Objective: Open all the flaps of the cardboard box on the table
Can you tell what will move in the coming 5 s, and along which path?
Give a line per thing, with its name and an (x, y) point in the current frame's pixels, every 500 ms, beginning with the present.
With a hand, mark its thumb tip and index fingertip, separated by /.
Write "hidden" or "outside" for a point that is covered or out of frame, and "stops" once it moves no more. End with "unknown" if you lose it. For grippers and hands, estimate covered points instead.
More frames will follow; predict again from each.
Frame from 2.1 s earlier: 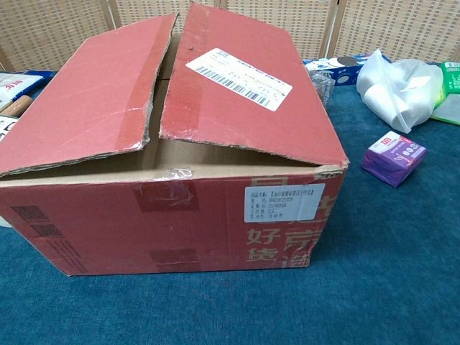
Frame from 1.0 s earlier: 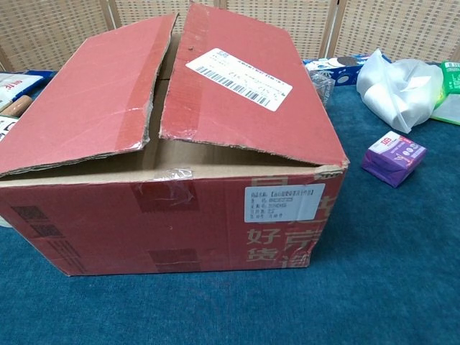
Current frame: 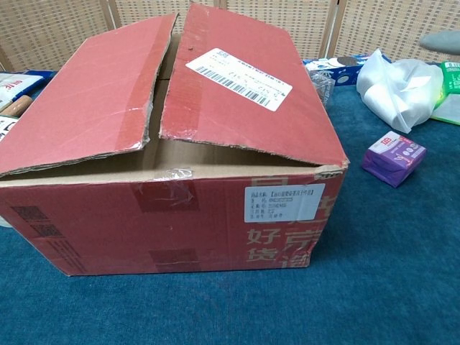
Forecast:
right robot hand: (422, 42)/(352, 0) (337, 17)/(238, 0) (294, 61)/(174, 0) (312, 122)/(168, 14) (303, 145)/(166, 19) (271, 163)/(139, 24) (237, 162)/(121, 27) (206, 165)/(101, 36) (193, 154)/(99, 39) (196, 111)/(99, 18) (231, 38)/(137, 1)

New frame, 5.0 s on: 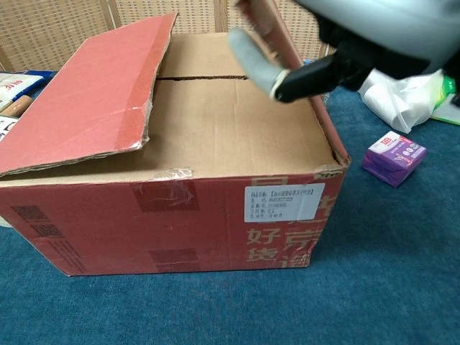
right robot hand: (234, 33)/(140, 0) (289, 0)/(201, 0) (327, 0)/(241, 0) (361, 0)/(273, 0) (380, 42)/(286, 0) (395, 69)/(308, 17) (342, 111)/(250, 5) (278, 117)/(184, 3) (253, 111)/(171, 4) (248, 87)/(179, 0) (296, 52)/(226, 0)

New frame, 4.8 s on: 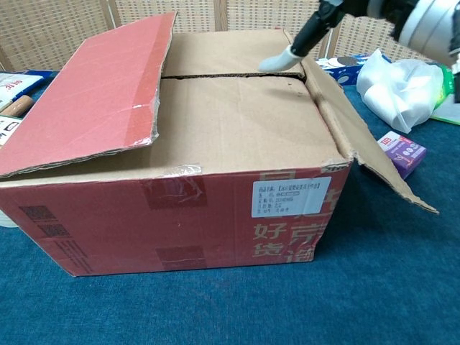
right robot hand: (260, 68)/(194, 0) (349, 29)/(273, 0) (451, 23)/(381, 0) outside outside outside outside outside outside outside outside
left robot hand: outside outside outside (112, 29)/(171, 2) (181, 51)/(236, 10) (222, 79)/(261, 37) (218, 105)/(243, 72) (205, 116)/(230, 83) (186, 111)/(207, 80) (159, 84)/(176, 53) (128, 53)/(146, 19)

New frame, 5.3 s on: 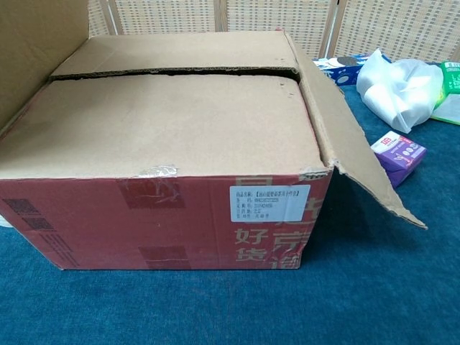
left robot hand: outside outside outside (76, 81)/(122, 0) (93, 86)/(146, 0) (114, 80)/(172, 0) outside outside outside outside (157, 68)/(177, 46)

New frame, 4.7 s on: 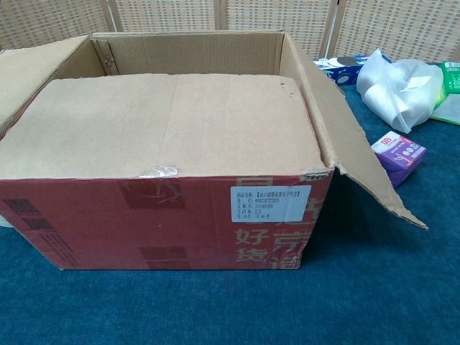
left robot hand: outside (157, 68)/(177, 46) (180, 65)/(190, 54) (201, 42)/(174, 62) (208, 63)/(179, 79) (212, 69)/(182, 80) (215, 38)/(187, 56) (230, 0)/(203, 27) outside outside outside

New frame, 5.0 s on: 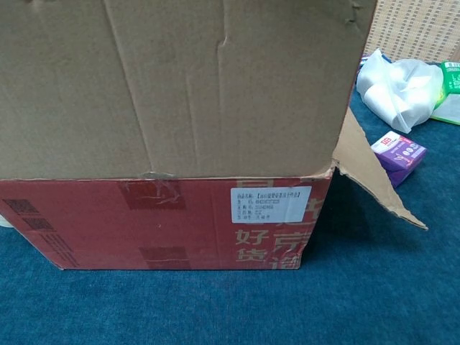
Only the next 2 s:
left robot hand: outside outside (225, 73)/(242, 124) (267, 6)/(264, 17) outside

